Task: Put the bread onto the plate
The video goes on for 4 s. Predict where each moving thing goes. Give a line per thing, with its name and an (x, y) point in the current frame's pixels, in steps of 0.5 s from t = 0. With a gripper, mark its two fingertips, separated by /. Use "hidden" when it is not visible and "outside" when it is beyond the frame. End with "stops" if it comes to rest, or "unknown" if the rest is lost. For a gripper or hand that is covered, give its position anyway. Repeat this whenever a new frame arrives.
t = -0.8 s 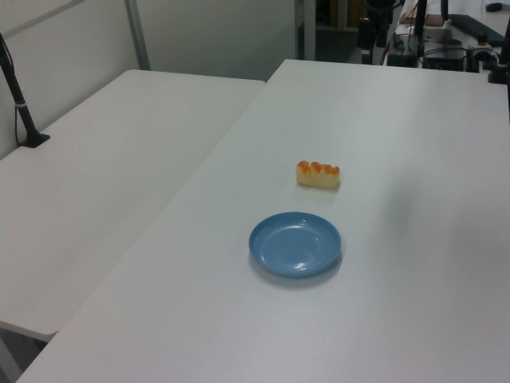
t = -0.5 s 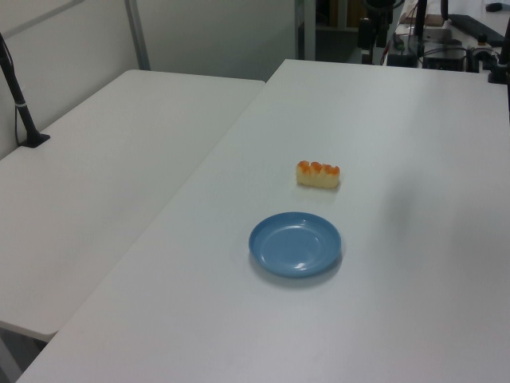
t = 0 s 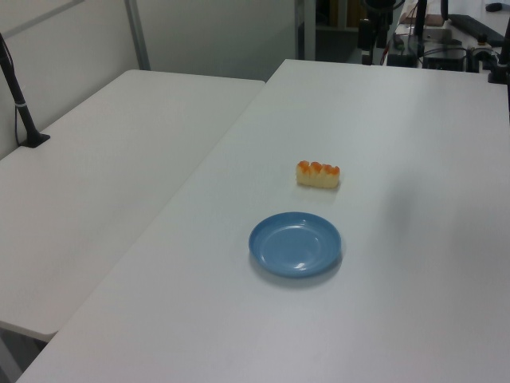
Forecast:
toy bread loaf: (318, 175) (318, 175) (318, 175) (318, 175) (317, 178) (311, 169) (298, 193) (294, 228) (288, 241)
gripper: (380, 49)/(367, 65) (375, 67)/(362, 84) (341, 117)/(331, 135) (326, 157)/(317, 177) (321, 172)/(314, 188) (314, 170)/(310, 179) (301, 194)/(296, 206) (297, 226)/(292, 239) (293, 227)/(283, 251)

